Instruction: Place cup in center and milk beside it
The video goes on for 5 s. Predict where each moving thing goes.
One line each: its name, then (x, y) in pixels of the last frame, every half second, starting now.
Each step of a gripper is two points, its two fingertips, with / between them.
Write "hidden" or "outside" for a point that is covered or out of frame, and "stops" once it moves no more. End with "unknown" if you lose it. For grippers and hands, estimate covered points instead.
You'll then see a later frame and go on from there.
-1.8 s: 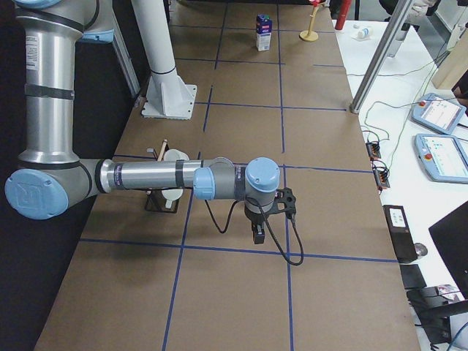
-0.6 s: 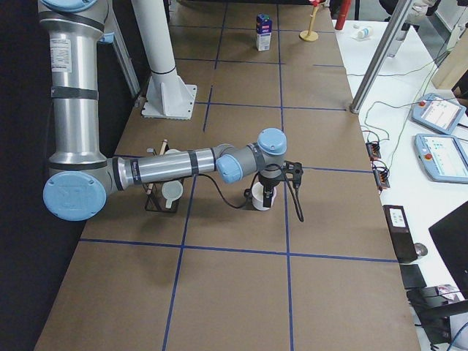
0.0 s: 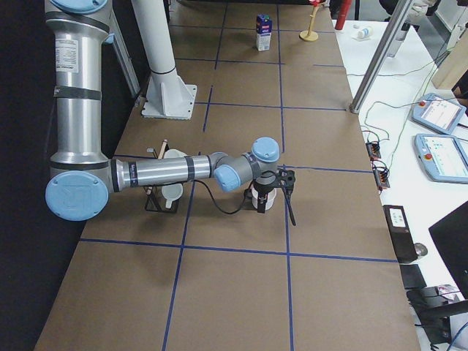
white mug with dark handle: (263, 197) (263, 197) (264, 194) (270, 186) (276, 147) (279, 116) (276, 107) stops
left gripper: (261, 213)/(262, 205) (259, 214)/(260, 206) (261, 210)/(262, 203) (271, 196)/(271, 192) (276, 155)/(277, 150) (278, 120)/(280, 116) (273, 111)/(276, 107) (270, 109)/(274, 105) (278, 116)/(282, 111) (290, 124)/(294, 120) (301, 133)/(305, 129)

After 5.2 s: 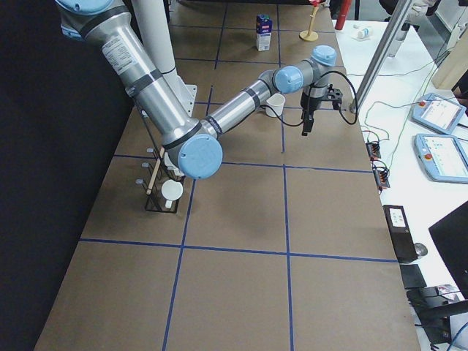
blue and white milk carton: (263, 33) (263, 33) (263, 33) (263, 33) (263, 33) (264, 33) (266, 34) (268, 35) (271, 52) (273, 69) (274, 82)
left gripper: (305, 136)/(309, 132) (293, 202)/(295, 197) (275, 236)/(276, 232) (252, 251)/(253, 247) (251, 253)/(251, 248) (251, 253)/(251, 249) (250, 254)/(250, 250) (250, 255)/(250, 250) (249, 256)/(249, 251) stops
right gripper: outside outside outside (269, 10)/(269, 7) (266, 16)/(266, 13) (265, 19)/(265, 16) (268, 20)/(268, 17) (270, 21)/(270, 18) (272, 38)/(272, 35) (274, 55)/(274, 51) (276, 67)/(276, 63)

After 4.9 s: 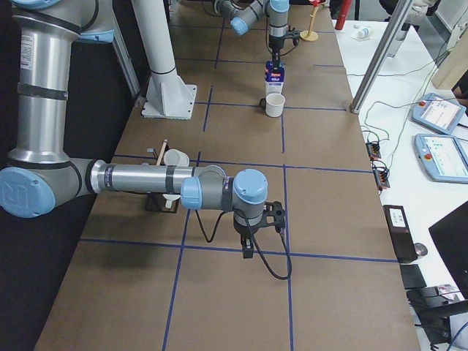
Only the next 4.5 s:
right gripper: (276, 67)/(276, 64) (278, 67)/(278, 63) (280, 67)/(280, 62) (283, 51)/(284, 47) (287, 31)/(287, 27) outside outside outside outside outside

